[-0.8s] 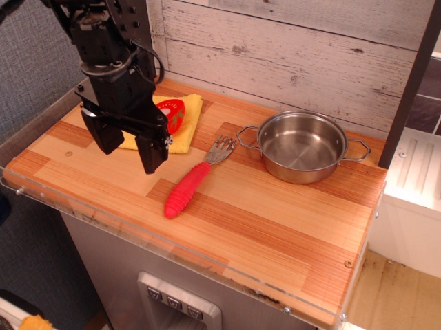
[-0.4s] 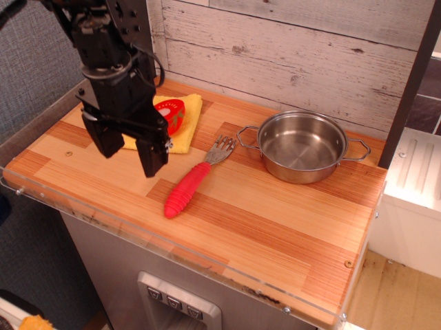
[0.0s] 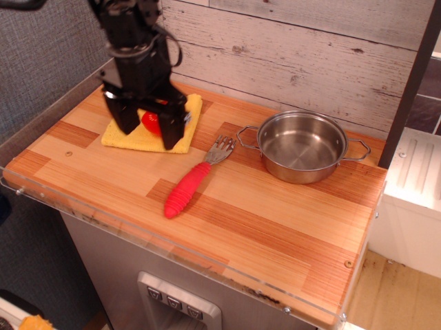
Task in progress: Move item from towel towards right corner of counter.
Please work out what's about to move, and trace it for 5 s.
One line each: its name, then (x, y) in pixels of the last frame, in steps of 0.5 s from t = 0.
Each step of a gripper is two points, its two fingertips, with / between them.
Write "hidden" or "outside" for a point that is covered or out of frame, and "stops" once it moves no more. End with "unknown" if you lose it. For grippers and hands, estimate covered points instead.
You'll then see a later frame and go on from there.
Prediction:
red toy tomato half: (164, 119) (164, 119) (164, 119) (165, 119) (165, 119) (167, 122) (176, 132) (196, 151) (216, 171) (265, 212) (275, 229)
black robot gripper: (130, 131)/(171, 146) (129, 119)/(167, 133) (127, 107)/(164, 119) (132, 110)/(170, 120) (137, 112)/(175, 121) (142, 122)/(178, 130) (154, 136)/(187, 145) (177, 155)/(208, 166) (199, 175)/(228, 187) (247, 210)/(278, 229) (254, 224)/(291, 247)

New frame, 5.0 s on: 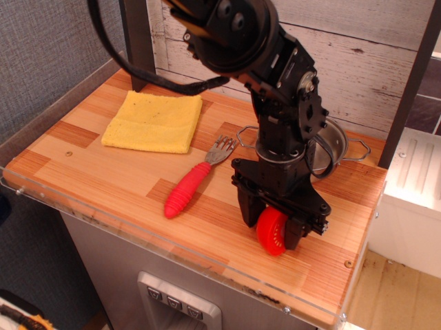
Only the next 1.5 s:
black robot gripper: (254, 224)/(291, 247) (234, 192)/(279, 217) (177, 165)/(222, 186) (119, 139)/(164, 155)

